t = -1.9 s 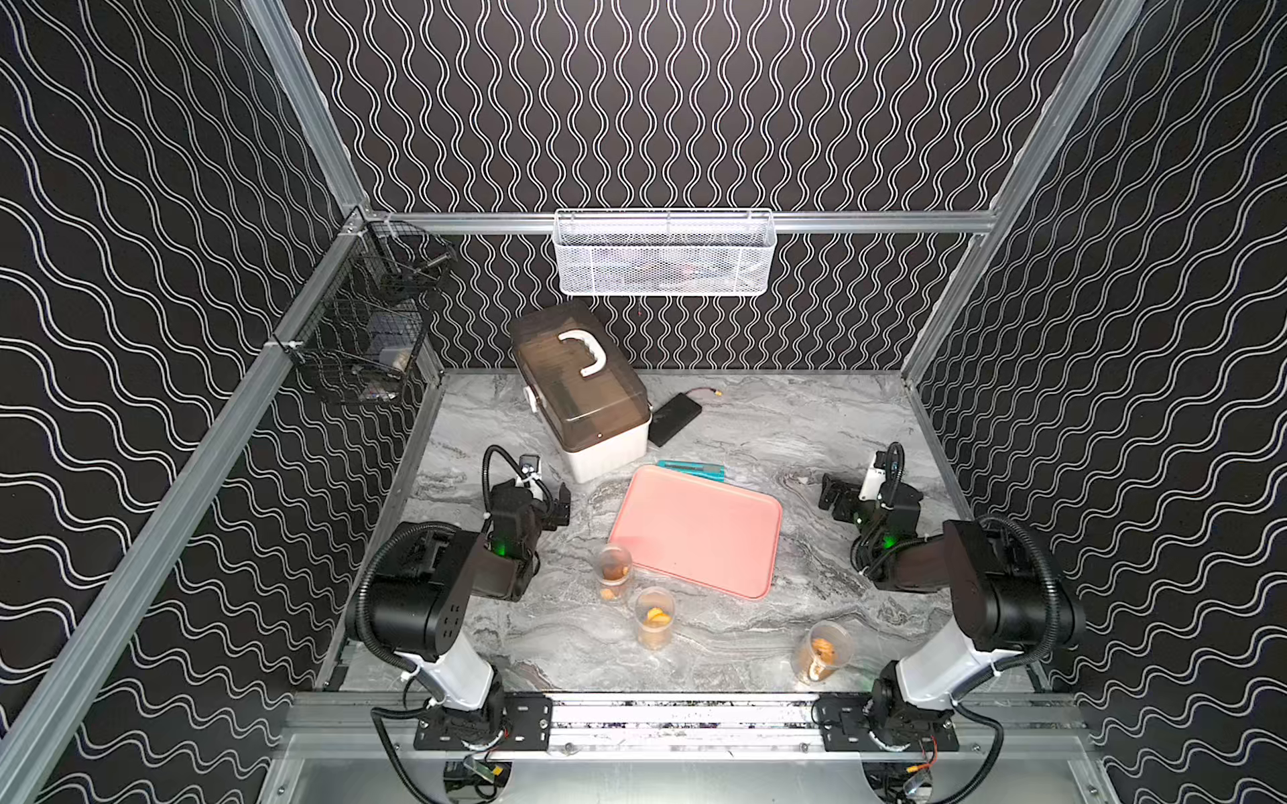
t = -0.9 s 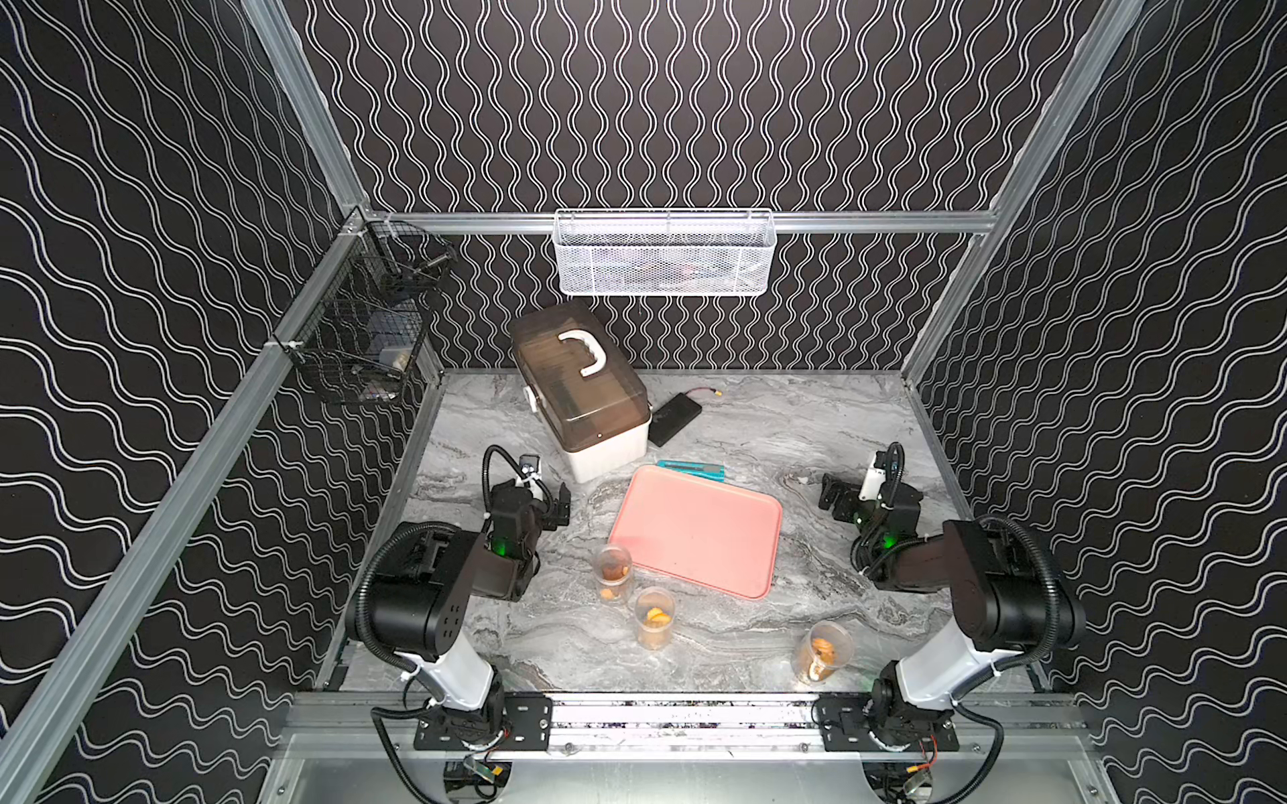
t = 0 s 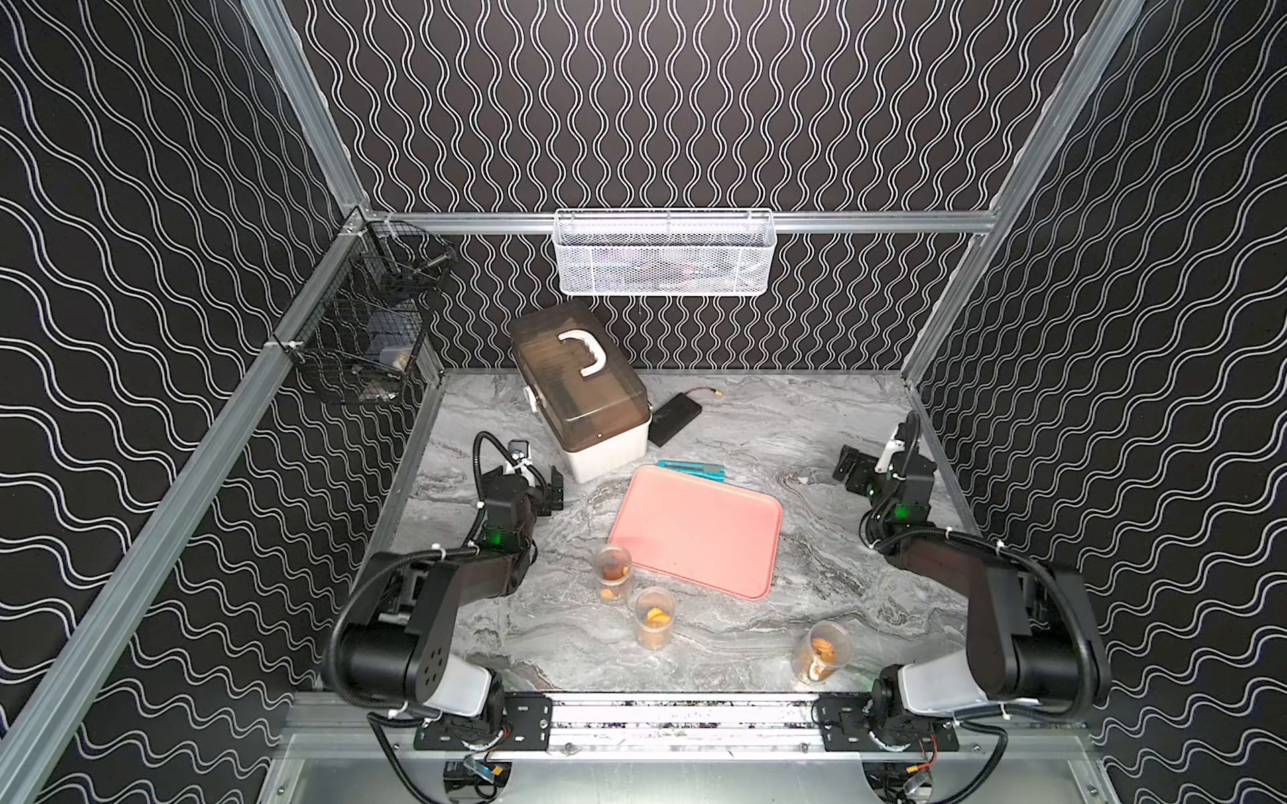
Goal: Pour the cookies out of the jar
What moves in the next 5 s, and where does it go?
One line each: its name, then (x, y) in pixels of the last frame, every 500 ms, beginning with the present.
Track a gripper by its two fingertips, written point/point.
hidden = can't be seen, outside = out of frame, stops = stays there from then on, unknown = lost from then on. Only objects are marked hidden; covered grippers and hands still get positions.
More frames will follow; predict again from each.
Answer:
robot's left gripper: (502, 469)/(552, 469) (480, 443)/(534, 429) (553, 458)/(601, 454) (562, 513)/(608, 520) (571, 533)/(613, 542) (568, 539)/(611, 546) (544, 539)/(593, 540) stops
robot's right gripper: (846, 447)/(893, 463) (865, 404)/(907, 433) (786, 428)/(826, 450) (783, 489)/(829, 510) (767, 537)/(818, 552) (709, 578)/(761, 572) (644, 620)/(697, 591) (632, 629)/(684, 597) stops

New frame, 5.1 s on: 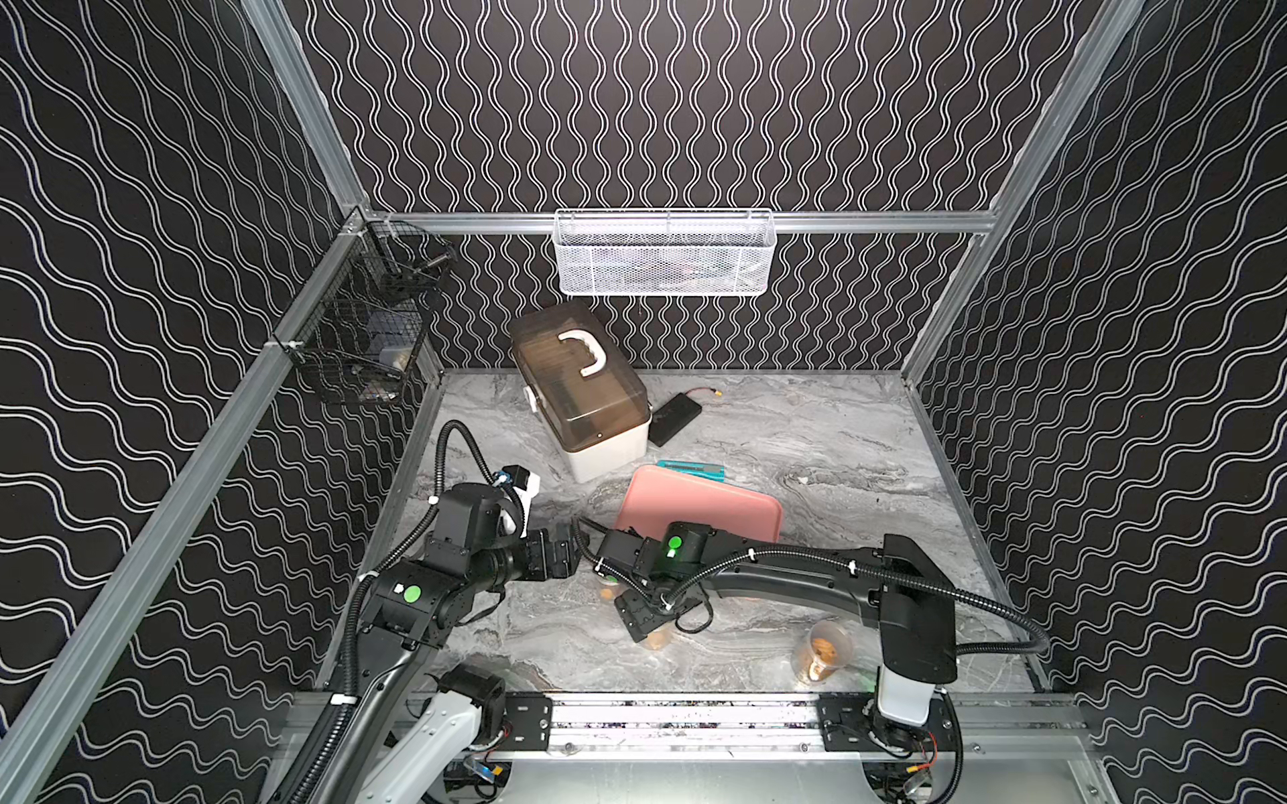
clear jar with yellow cookies: (654, 617) (654, 617) (654, 617) (657, 617) (675, 601) (716, 568) (732, 553) (731, 541) (724, 531) (720, 525) (714, 511)
clear jar lid: hidden hidden hidden hidden hidden hidden (756, 539) (758, 531) (756, 523) (754, 517) (750, 505)
robot's left gripper: (539, 541)/(589, 540) (539, 541)/(589, 540) (540, 541)/(590, 540) (540, 541)/(590, 540) (540, 541)/(590, 540) (541, 540)/(591, 539) (566, 536)/(609, 529) (594, 524)/(623, 507) (606, 519)/(627, 497) (613, 521)/(627, 497) (621, 520)/(628, 494)
robot's right gripper: (634, 624)/(676, 599) (636, 623)/(675, 600) (638, 620)/(674, 599) (642, 619)/(676, 600) (651, 604)/(685, 587) (706, 556)/(741, 550) (728, 542)/(759, 547) (728, 524)/(757, 532) (726, 512)/(752, 523) (724, 503)/(746, 516) (722, 489)/(741, 504)

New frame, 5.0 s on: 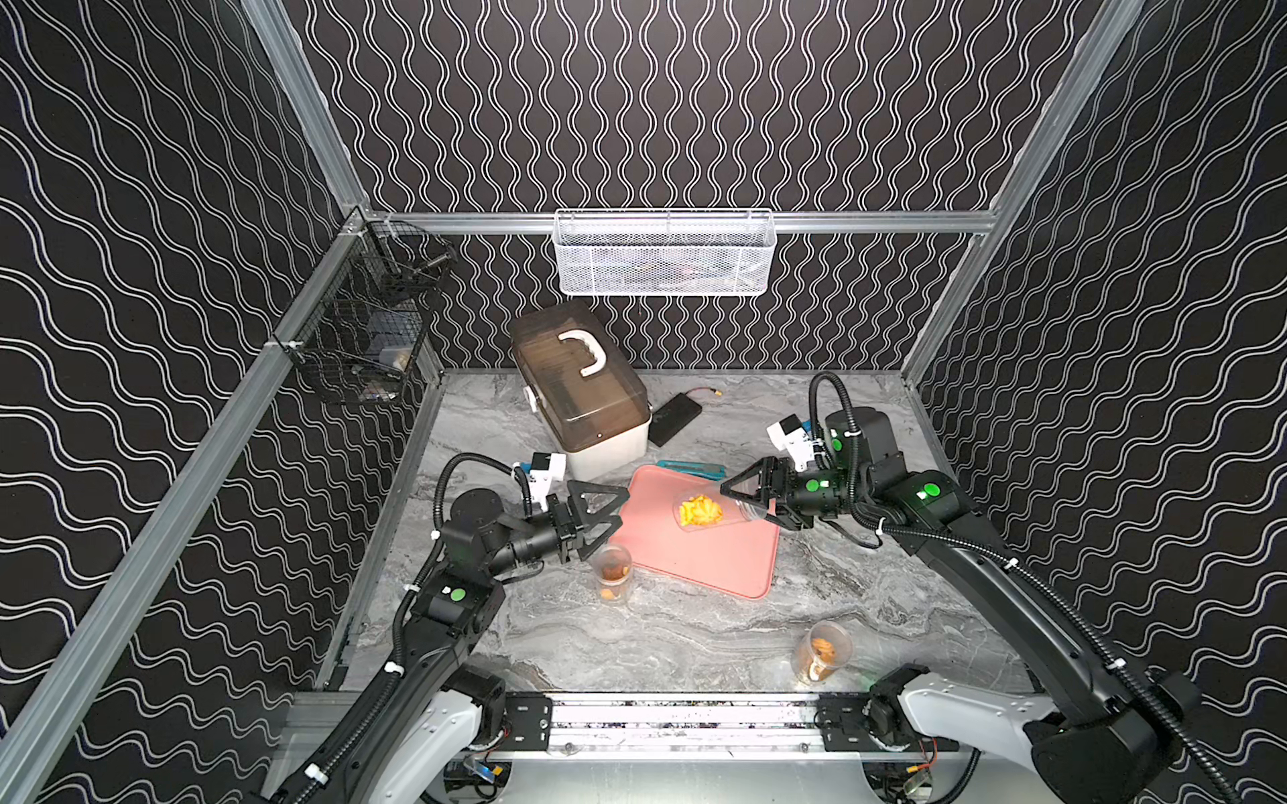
robot's left gripper: (621, 520)/(628, 494) (643, 523)/(649, 497) (667, 528)/(675, 503) (684, 518)/(690, 494) (687, 515)/(691, 490) (691, 509)/(693, 485) (691, 507)/(693, 488) (695, 508)/(698, 483) (686, 508)/(690, 483) stops
robot's right gripper: (722, 489)/(741, 504) (716, 477)/(728, 496) (713, 474)/(721, 494) (712, 479)/(718, 498) stops

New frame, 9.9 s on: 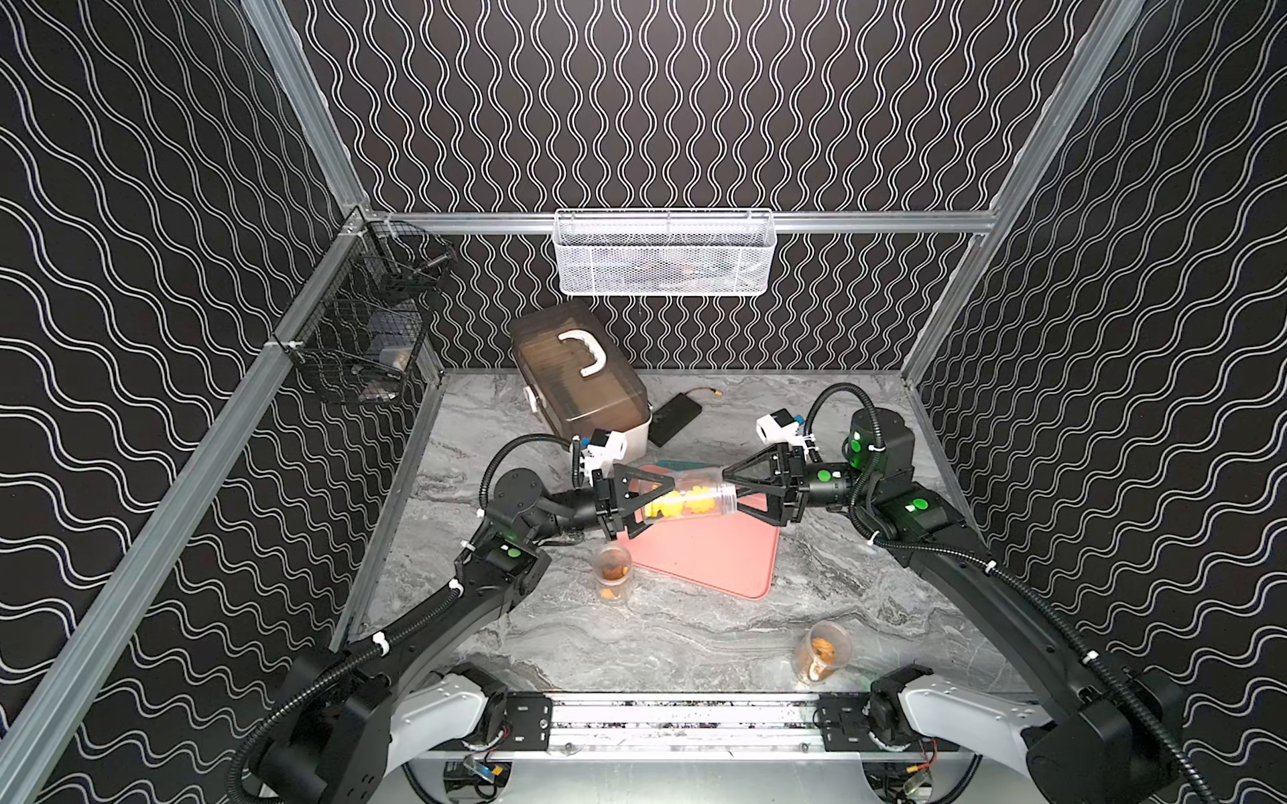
clear jar with yellow cookies: (686, 494) (686, 494) (686, 497) (686, 498) (684, 498) (677, 498) (670, 497) (664, 496) stops
clear jar lid: (730, 490) (730, 490) (730, 493) (732, 494) (738, 496) (759, 502) (780, 509) (794, 516) (798, 524) (802, 533) (802, 537)
robot's left gripper: (674, 502)/(672, 483) (674, 503)/(672, 484) (674, 504)/(673, 486) (674, 506)/(673, 488) (673, 507)/(672, 488) (667, 506)/(667, 486) (656, 505)/(654, 485) (651, 504)/(648, 484) stops
robot's right gripper: (724, 475)/(724, 499) (722, 476)/(723, 499) (722, 480)/(723, 502) (722, 481)/(724, 502) (728, 478)/(730, 498) (745, 466)/(750, 488) (755, 489)/(778, 510) (794, 523)/(825, 542) (798, 537)/(828, 556) (793, 536)/(829, 558) (795, 517)/(837, 544)

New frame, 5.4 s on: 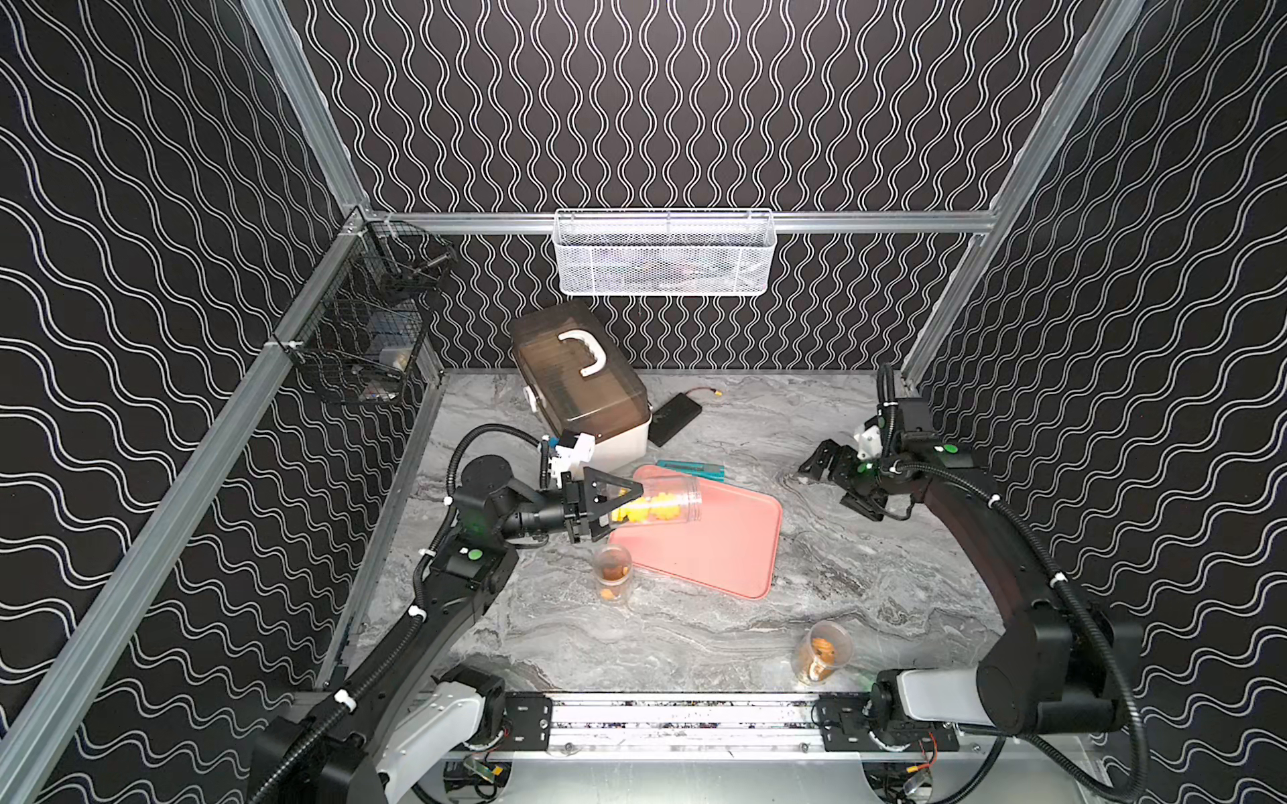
robot's left gripper: (640, 508)/(641, 490) (631, 521)/(639, 503) (625, 530)/(639, 511) (625, 522)/(638, 503) (628, 519)/(642, 499) (635, 517)/(649, 498) (652, 500)/(664, 483) (654, 502)/(668, 488) (650, 507)/(667, 494) stops
robot's right gripper: (799, 470)/(841, 500) (788, 471)/(825, 500) (778, 477)/(815, 501) (777, 475)/(810, 497) (773, 490)/(809, 513) (768, 517)/(805, 541) (756, 515)/(790, 542) stops

